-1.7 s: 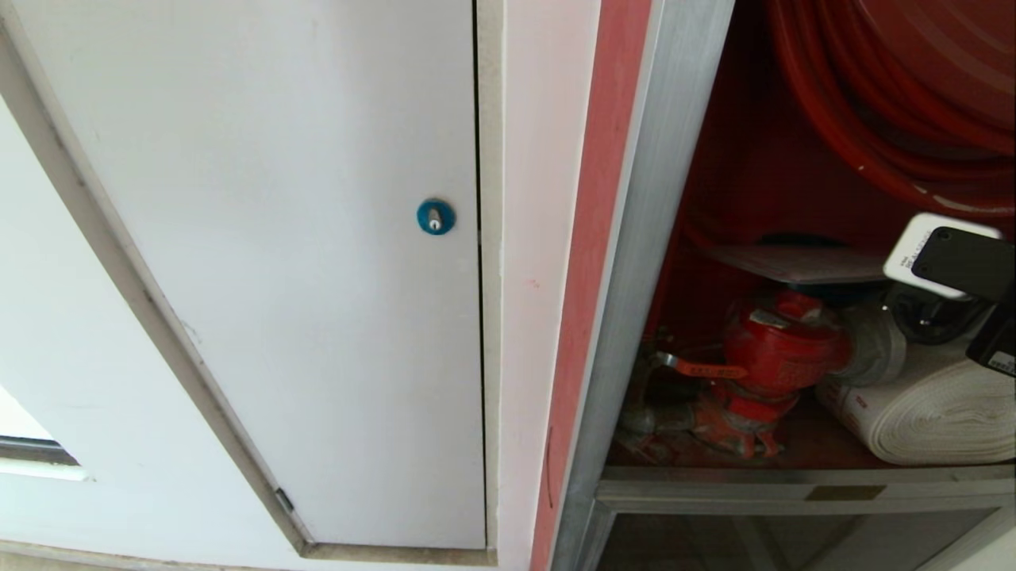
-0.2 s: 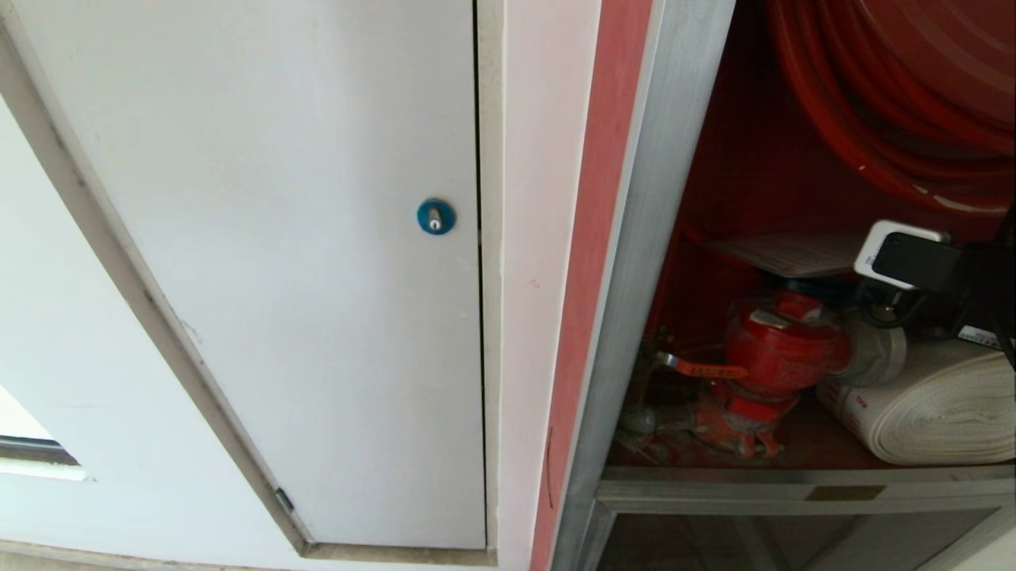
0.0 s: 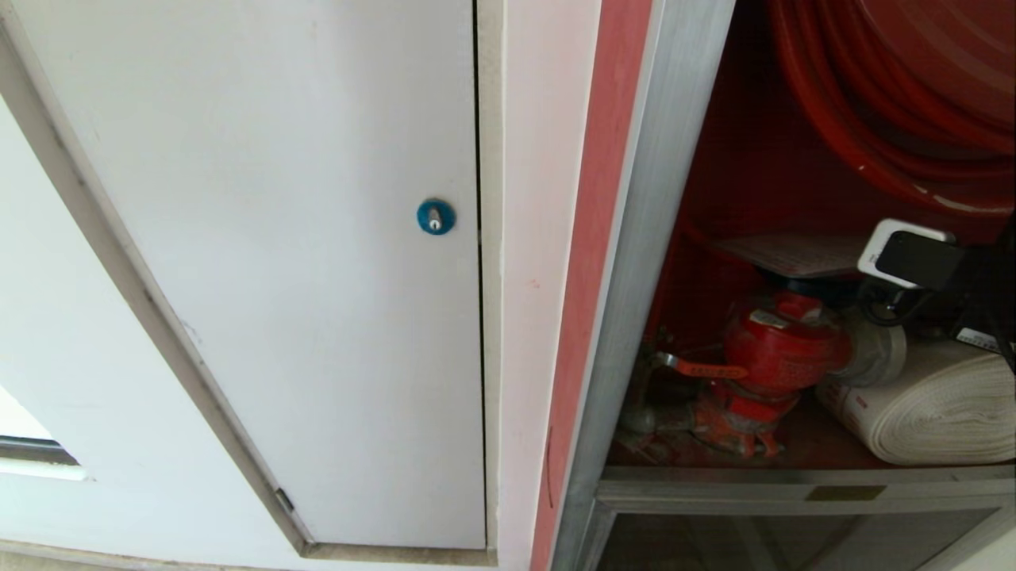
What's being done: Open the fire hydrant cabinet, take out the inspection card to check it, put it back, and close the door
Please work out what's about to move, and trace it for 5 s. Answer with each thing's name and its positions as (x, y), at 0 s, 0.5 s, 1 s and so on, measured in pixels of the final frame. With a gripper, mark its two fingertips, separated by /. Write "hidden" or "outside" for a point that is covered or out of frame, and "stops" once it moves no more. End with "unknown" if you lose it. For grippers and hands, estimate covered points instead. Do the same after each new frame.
white laminated inspection card: (816, 254) (819, 252) (822, 246) (825, 237) (823, 245) (820, 259) (826, 268) stops
right gripper: (878, 255)/(875, 271) (885, 255)/(882, 271) (880, 254)/(877, 270) (864, 253)/(861, 267) (868, 257)/(865, 272) (879, 265)/(875, 279) (884, 261)/(875, 296) (886, 259)/(875, 302) (894, 265)/(883, 311) (915, 275)/(900, 321) (942, 298)/(925, 343)

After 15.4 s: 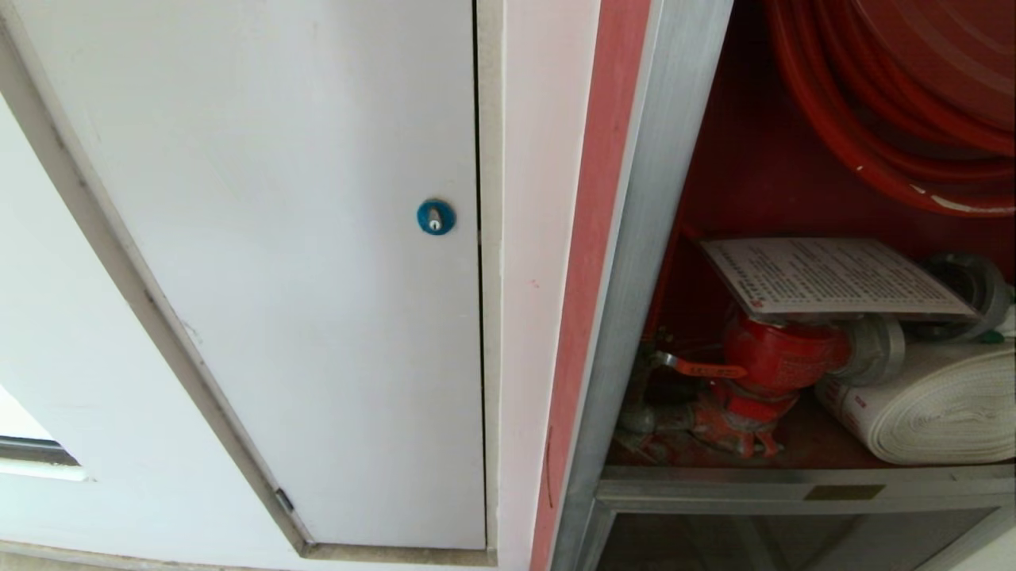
white laminated inspection card: (829, 276) (829, 276) (829, 276) (829, 276) (824, 272) (789, 245) (754, 218) (721, 195) (693, 176) stops
metal-framed glass cabinet door: hidden hidden hidden hidden hidden hidden (995, 393) (984, 364) (969, 327) (967, 317) (968, 317)

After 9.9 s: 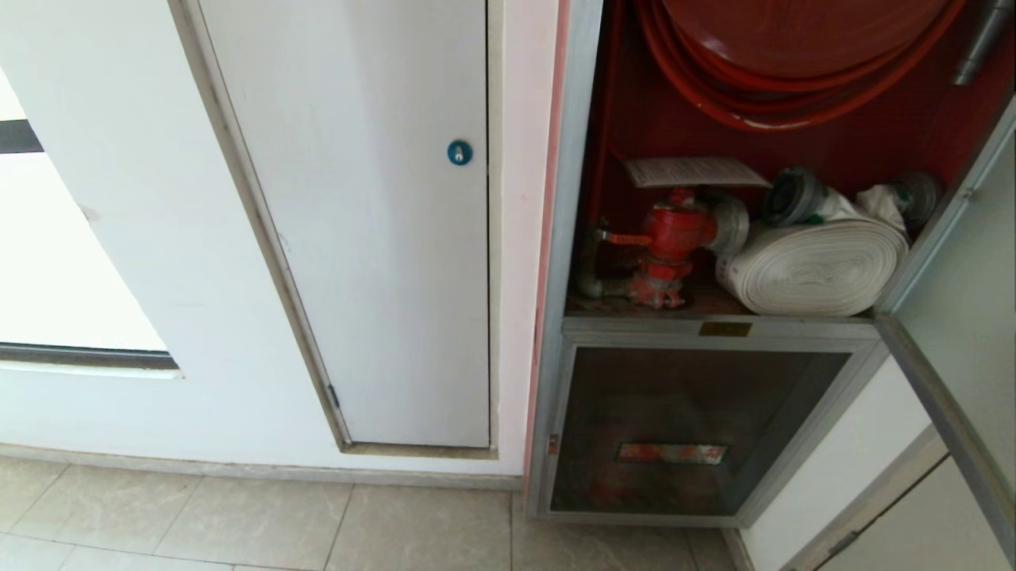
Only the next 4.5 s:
metal-framed glass cabinet door: (968, 317) (968, 317) (968, 317) (968, 318) (965, 320) (963, 325) (962, 333) (960, 341) stops

